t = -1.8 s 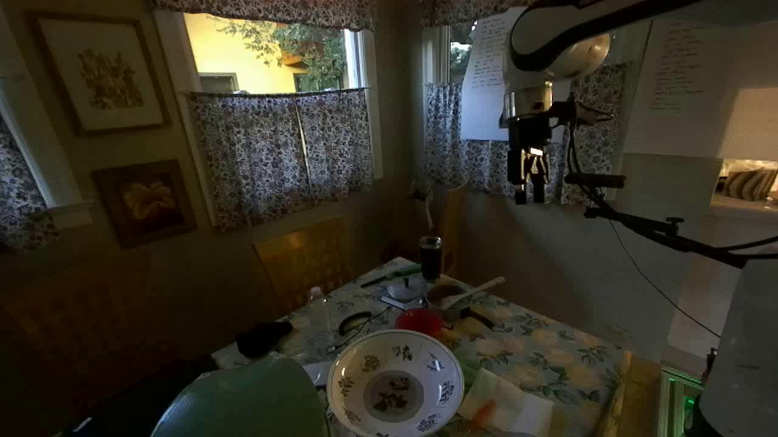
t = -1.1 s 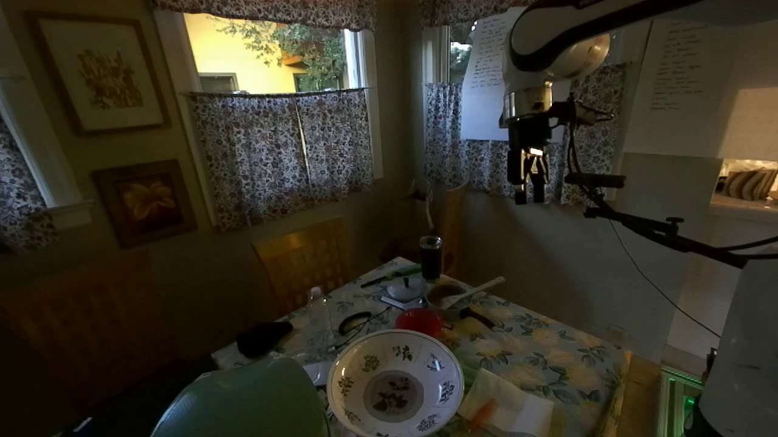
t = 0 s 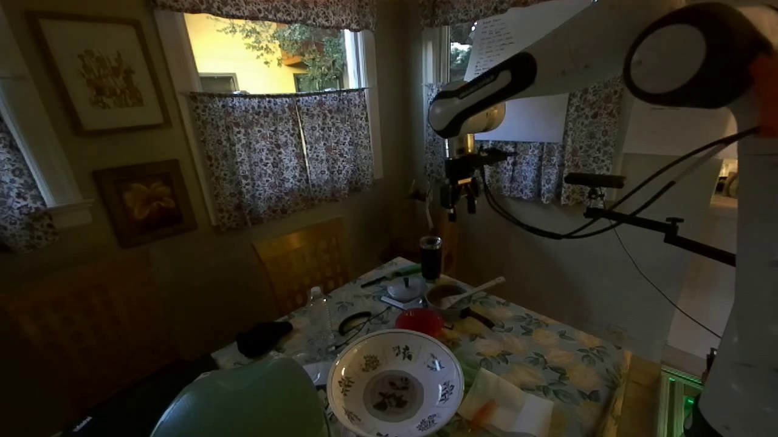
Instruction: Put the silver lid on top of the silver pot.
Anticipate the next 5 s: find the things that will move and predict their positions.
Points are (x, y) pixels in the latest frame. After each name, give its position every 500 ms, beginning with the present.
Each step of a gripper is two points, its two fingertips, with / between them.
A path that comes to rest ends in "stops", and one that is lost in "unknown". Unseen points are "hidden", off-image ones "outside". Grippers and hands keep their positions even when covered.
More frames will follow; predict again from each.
gripper: (473, 213)/(455, 221) (458, 212)/(440, 220) (454, 214)/(435, 222) (454, 220)/(435, 229) (451, 234)/(433, 243) (443, 244)/(425, 254) (438, 255)/(420, 264) (431, 260)/(413, 269) (430, 260)/(412, 269) (424, 265)/(406, 274) (422, 270)/(405, 279)

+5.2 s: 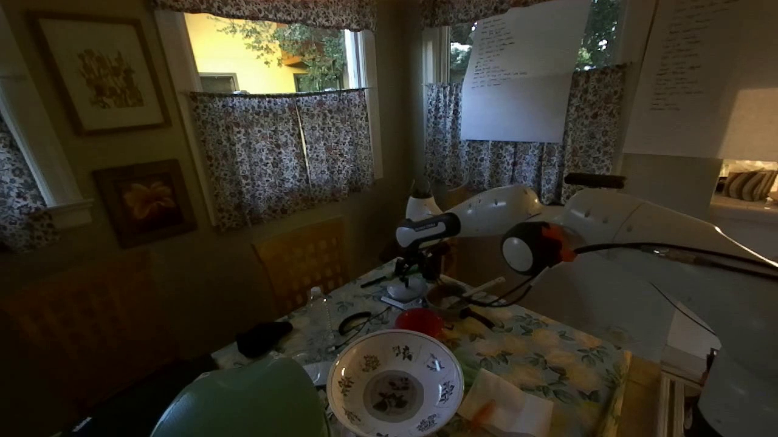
silver lid: (406, 289) (406, 289) (406, 289) (406, 289) (401, 284) (395, 279) (391, 274) (394, 266) (399, 267) (402, 272) (418, 273)
gripper: (421, 272)/(404, 281) (415, 274)/(400, 282) (415, 274)/(399, 283) (412, 279)/(403, 284) (408, 279)/(404, 282) (402, 275)/(398, 277) (392, 264)/(388, 267) (396, 256)/(391, 258) (402, 256)/(398, 258) (403, 263)/(398, 265) (419, 263)/(414, 265)

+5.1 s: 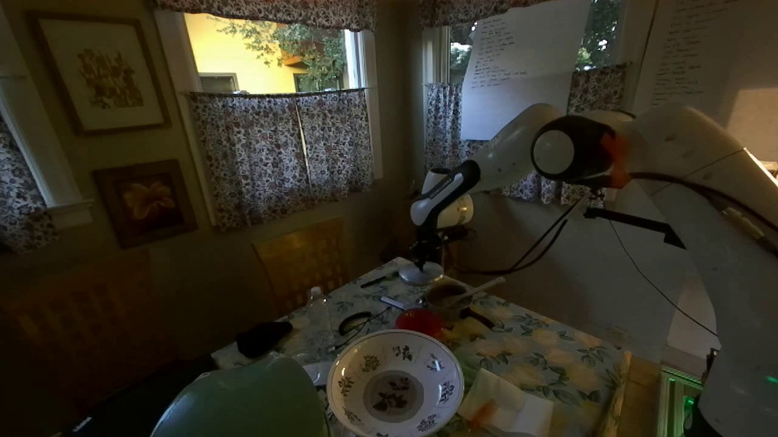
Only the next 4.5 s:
silver lid: (421, 273) (438, 277) (443, 281) (448, 286) (449, 290) stops
gripper: (423, 263)/(418, 265) (440, 266)/(435, 268) (441, 266)/(436, 268) (450, 271)/(445, 274) (448, 278)/(443, 281) (447, 278)/(442, 282) (450, 275)/(439, 284) (447, 270)/(429, 281) (452, 261)/(432, 268) (473, 262)/(451, 269)

